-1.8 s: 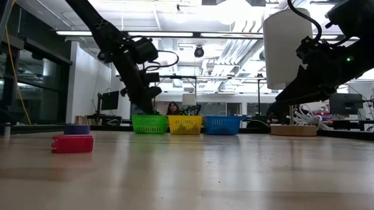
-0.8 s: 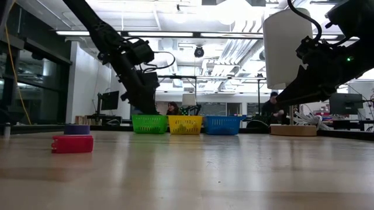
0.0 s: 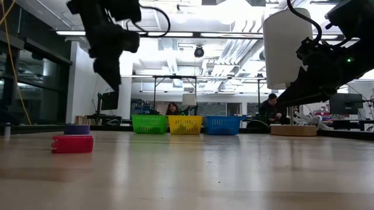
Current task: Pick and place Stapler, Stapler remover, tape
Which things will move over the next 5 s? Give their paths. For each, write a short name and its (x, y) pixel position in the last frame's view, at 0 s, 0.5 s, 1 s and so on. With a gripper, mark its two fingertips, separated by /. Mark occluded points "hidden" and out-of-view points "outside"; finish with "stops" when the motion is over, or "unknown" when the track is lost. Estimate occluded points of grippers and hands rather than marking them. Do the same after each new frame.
small red stapler: (72, 144) (72, 144) (72, 144) (72, 144) (72, 144) (74, 144) (75, 143) (85, 143) (118, 123) (146, 97) (147, 108)
robot's left gripper: (117, 90)/(119, 85) (90, 77)/(89, 69) (68, 106)/(61, 103) (64, 132)/(54, 130) (67, 147)/(57, 148) (89, 139)/(84, 141) (83, 151)/(77, 156) (81, 156)/(77, 160) (134, 128)/(135, 130) (152, 95)/(155, 96) (147, 107)/(150, 108)
robot's right gripper: (277, 102)/(281, 106) (277, 102)/(281, 106) (277, 102)/(281, 106) (278, 103)/(282, 106) (282, 96)/(279, 101) (294, 85)/(282, 95) (294, 88)/(282, 96) (292, 90)/(282, 98) (290, 90)/(281, 98) (287, 92)/(281, 99) (287, 96)/(282, 102)

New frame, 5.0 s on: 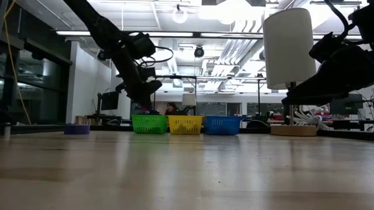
purple tape roll: (77, 130) (77, 130) (77, 130) (77, 130) (77, 130) (77, 130) (77, 130) (80, 130) (117, 102) (160, 66) (166, 50)
robot's left gripper: (147, 108)/(149, 108) (146, 109)/(151, 109) (136, 108)/(141, 109) (92, 112)/(97, 114) (73, 120)/(78, 125) (74, 120)/(79, 125) (70, 126)/(75, 130) (71, 131)/(72, 132) (118, 115)/(118, 115) (165, 68)/(165, 68) (172, 53)/(172, 52)
robot's right gripper: (287, 96)/(282, 102) (287, 96)/(282, 102) (287, 96)/(282, 102) (287, 96)/(282, 102) (287, 96)/(282, 102) (287, 96)/(282, 102) (287, 96)/(282, 102) (285, 96)/(282, 102) (276, 72)/(275, 81) (251, 28)/(250, 40) (204, 31)/(205, 41)

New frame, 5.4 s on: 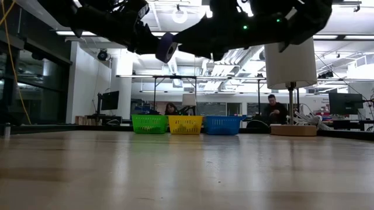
purple tape roll: (167, 47) (169, 38) (171, 31) (173, 31) (173, 33) (176, 43) (188, 73) (209, 99) (221, 94) (220, 112) (221, 120)
robot's left gripper: (172, 51)/(173, 51) (174, 46)/(174, 45) (178, 37)/(178, 36) (181, 38)/(181, 37) (180, 40)/(180, 39) (178, 49)/(178, 47) (169, 61)/(172, 61) (165, 66)/(168, 67) stops
robot's right gripper: (175, 38)/(179, 47) (167, 25)/(170, 37) (167, 5)/(169, 20) (167, 10)/(169, 21) (168, 18)/(169, 23) (169, 32)/(169, 33) (177, 64)/(178, 65) (199, 96)/(200, 97) (213, 94)/(214, 95) (215, 111)/(216, 111) (216, 118)/(218, 119)

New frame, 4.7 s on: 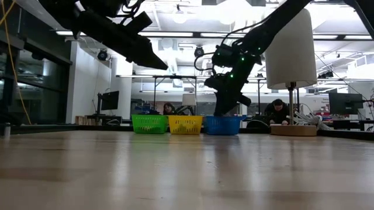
robot's left gripper: (163, 67)/(167, 68) (163, 68)/(166, 70) (162, 68)/(166, 70) (161, 70)/(165, 72) (144, 71)/(146, 72) (94, 98)/(90, 95) (39, 102)/(27, 96) outside outside outside outside
robot's right gripper: (215, 116)/(217, 117) (216, 118)/(218, 119) (220, 118)/(223, 119) (219, 104)/(225, 107) (223, 83)/(228, 83) (219, 102)/(224, 102) (212, 92)/(215, 93) (213, 81)/(215, 85) (212, 74)/(213, 79) (213, 69)/(215, 77) (216, 66)/(218, 74)

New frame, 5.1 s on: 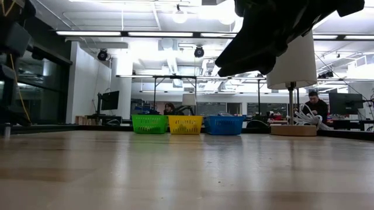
teal tape roll: hidden hidden hidden (77, 65) (159, 46) (181, 39) (189, 32) (190, 28) (191, 37) (197, 61) (212, 71)
robot's left gripper: outside outside outside (92, 61)/(90, 62) (165, 43)/(166, 44) (188, 44)/(188, 45) (194, 33)/(194, 33) (195, 32)/(195, 32) (192, 37)/(192, 38) (168, 47)/(171, 52) (148, 59)/(150, 63)
robot's right gripper: (217, 65)/(219, 74) (217, 62)/(219, 71) (219, 58)/(221, 68) (210, 50)/(213, 57) (189, 25)/(191, 32) (192, 45)/(195, 49) (186, 26)/(189, 33) (186, 26)/(187, 29) (186, 32)/(186, 33) (190, 63)/(191, 64) (207, 75)/(208, 75)

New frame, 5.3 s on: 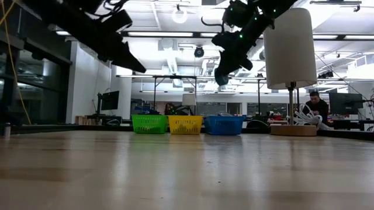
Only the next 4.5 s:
purple tape roll: (225, 118) (225, 118) (225, 118) (226, 118) (227, 118) (227, 118) (230, 118) (232, 118) (237, 118) (237, 118)
teal tape roll: (221, 75) (216, 92) (216, 101) (217, 103) (218, 105) (219, 107) (220, 110) (221, 112) stops
blue plastic basket: (224, 125) (224, 125) (224, 125) (225, 125) (225, 125) (226, 125) (227, 125) (228, 125) (233, 125) (233, 125)
robot's left gripper: (144, 70)/(145, 71) (143, 71)/(144, 69) (133, 62)/(133, 59) (118, 59)/(117, 55) (116, 61)/(114, 57) stops
robot's right gripper: (214, 77)/(216, 77) (211, 93)/(212, 93) (214, 102)/(215, 102) (218, 109)/(219, 109) (219, 109)/(220, 109) (218, 108)/(219, 109) (219, 116)/(220, 117) (223, 115)/(224, 115) (226, 114)/(228, 114) (226, 113)/(229, 113)

